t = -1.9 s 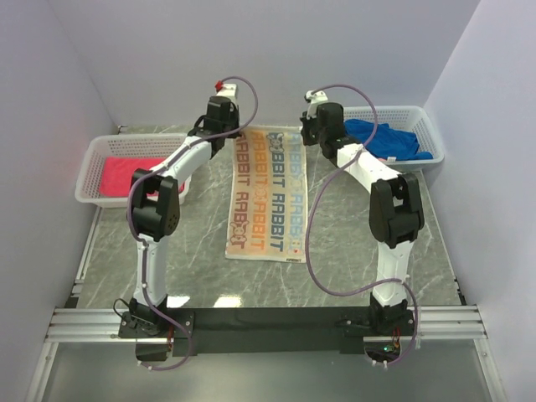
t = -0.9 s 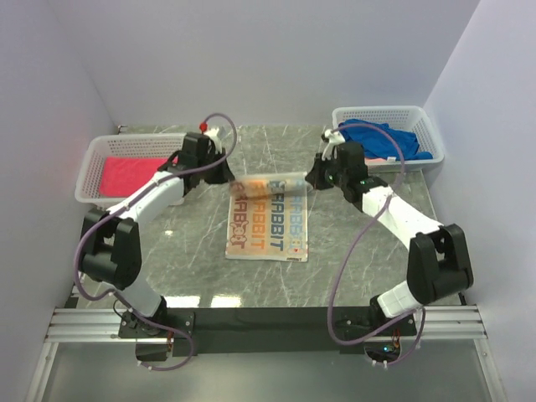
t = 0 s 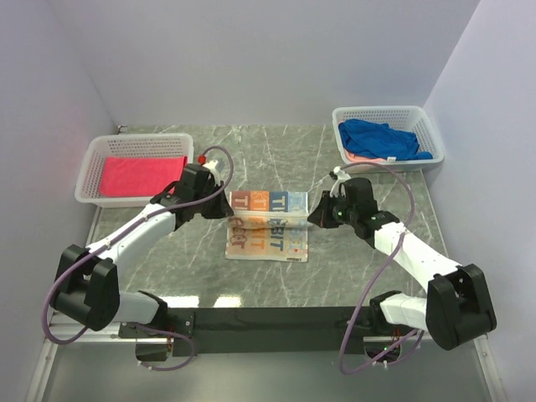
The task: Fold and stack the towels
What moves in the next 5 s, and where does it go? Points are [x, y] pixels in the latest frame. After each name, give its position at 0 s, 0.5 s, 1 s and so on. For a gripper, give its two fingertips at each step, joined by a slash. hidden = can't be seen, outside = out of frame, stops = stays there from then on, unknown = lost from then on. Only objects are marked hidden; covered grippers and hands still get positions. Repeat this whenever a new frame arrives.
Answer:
robot's left gripper: [231, 212]/[231, 212] [232, 229]/[232, 229] [232, 236]/[232, 236] [221, 236]/[235, 236] [201, 219]/[229, 218] [170, 217]/[199, 210] [168, 214]/[197, 207] [168, 214]/[197, 207] [185, 221]/[210, 214] [221, 254]/[235, 251] [226, 259]/[230, 258]
robot's right gripper: [309, 218]/[309, 218] [307, 234]/[307, 234] [306, 240]/[306, 240] [304, 245]/[313, 245] [277, 237]/[292, 227] [261, 244]/[273, 230] [258, 257]/[267, 243] [258, 266]/[264, 255] [270, 257]/[278, 250] [298, 256]/[301, 256] [293, 252]/[295, 252]

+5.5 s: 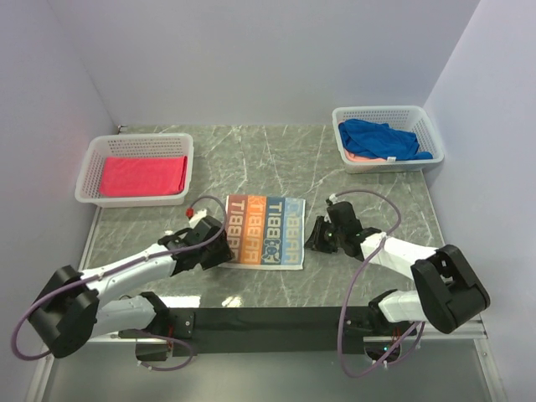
striped RABBIT print towel: [264, 233] [263, 233] [261, 230] [260, 228] [260, 229] [260, 229] [274, 234] stops
robot's left gripper: [220, 260]/[233, 255] [236, 204]/[243, 200] [232, 198]/[234, 197] [234, 205]/[237, 202] [220, 192]/[231, 186] [196, 220]/[221, 211] [191, 221]/[217, 215] [204, 207]/[227, 208] [220, 206]/[231, 205] [225, 210]/[235, 207] [224, 250]/[241, 243]
robot's right gripper: [304, 246]/[307, 246] [288, 193]/[292, 195] [295, 196]/[298, 199] [299, 181]/[304, 183] [276, 223]/[283, 222] [282, 258]/[289, 256] [302, 253]/[310, 252] [299, 212]/[313, 207] [302, 198]/[313, 196] [303, 203]/[314, 203] [319, 230]/[332, 233]

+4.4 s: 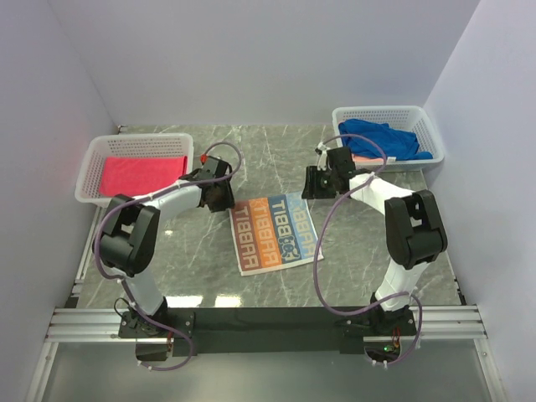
robot's left gripper: [226, 209]/[234, 206] [220, 239]/[237, 233] [228, 271]/[245, 264] [234, 272]/[246, 265] [239, 270]/[247, 266] [241, 263]/[244, 262] [228, 265]/[239, 260] [228, 261]/[236, 257] [230, 261]/[234, 259] [232, 262]/[232, 262] [230, 235]/[230, 235]
robot's right gripper: [302, 197]/[313, 197] [317, 224]/[329, 226] [319, 247]/[330, 251] [315, 250]/[325, 255] [316, 255]/[322, 257] [319, 256]/[319, 256] [312, 258]/[312, 258] [311, 258]/[311, 258] [311, 257]/[311, 257] [311, 255]/[311, 255] [310, 236]/[310, 236]

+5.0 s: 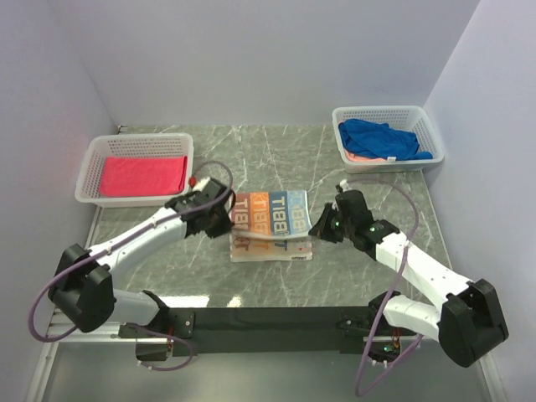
striped RABBIT print towel: [271, 226] [270, 217] [270, 208] [270, 217] [271, 223] [271, 225] stops
robot's left gripper: [229, 230]/[229, 230] [224, 150]/[224, 150] [224, 144]/[224, 144] [225, 188]/[225, 188] [227, 215]/[227, 215] [228, 222]/[228, 222] [230, 257]/[230, 257] [232, 258]/[232, 258] [230, 252]/[230, 252] [228, 256]/[230, 255] [227, 256]/[230, 255]
robot's right gripper: [310, 233]/[310, 233] [308, 158]/[308, 158] [303, 150]/[303, 150] [308, 185]/[308, 185] [308, 214]/[308, 214] [309, 221]/[309, 221] [312, 255]/[312, 255] [312, 259]/[312, 259] [311, 259]/[311, 259] [310, 255]/[322, 257] [268, 201]/[277, 199]

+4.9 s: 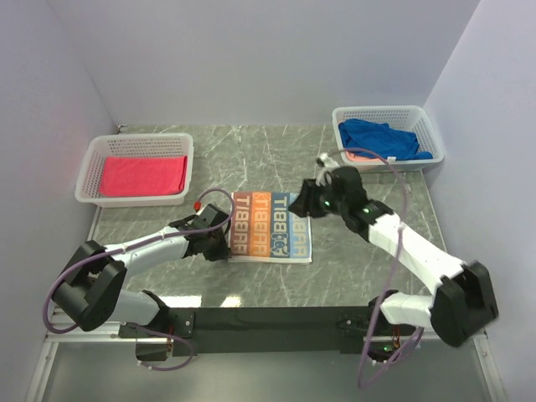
robot's left gripper: [227, 256]/[230, 255] [228, 257]/[230, 256] [229, 257]/[231, 257] [229, 257]/[232, 257] [229, 260]/[231, 259] [224, 262]/[235, 259] [220, 226]/[247, 223] [221, 190]/[242, 193] [226, 190]/[245, 194] [229, 192]/[242, 195] [228, 190]/[240, 193]
robot's right gripper: [288, 209]/[298, 208] [238, 207]/[246, 207] [237, 196]/[243, 199] [256, 181]/[262, 185] [273, 201]/[279, 204] [293, 184]/[299, 187] [306, 178]/[314, 176] [301, 190]/[306, 187] [303, 195]/[307, 192] [303, 195]/[304, 194] [304, 194]/[304, 194]

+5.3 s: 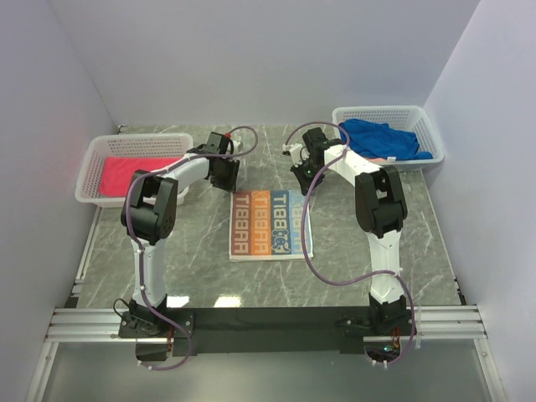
striped RABBIT print towel: [271, 225] [271, 225] [271, 225] [271, 225] [273, 220] [273, 218] [275, 219] [276, 229] [277, 234] stops
robot's left gripper: [229, 190]/[236, 192] [230, 191]/[237, 192] [231, 192]/[238, 194] [237, 194]/[237, 194] [230, 194]/[230, 194] [228, 188]/[228, 188] [231, 193]/[231, 193] [231, 209]/[231, 209] [236, 236]/[236, 236] [234, 240]/[234, 240] [233, 241]/[233, 240]
robot's right gripper: [304, 194]/[304, 194] [304, 194]/[304, 194] [304, 194]/[304, 194] [304, 194]/[304, 194] [302, 183]/[302, 183] [303, 180]/[303, 180] [309, 183]/[309, 183] [313, 203]/[313, 203] [318, 223]/[318, 223] [317, 229]/[317, 229] [316, 233]/[316, 233]

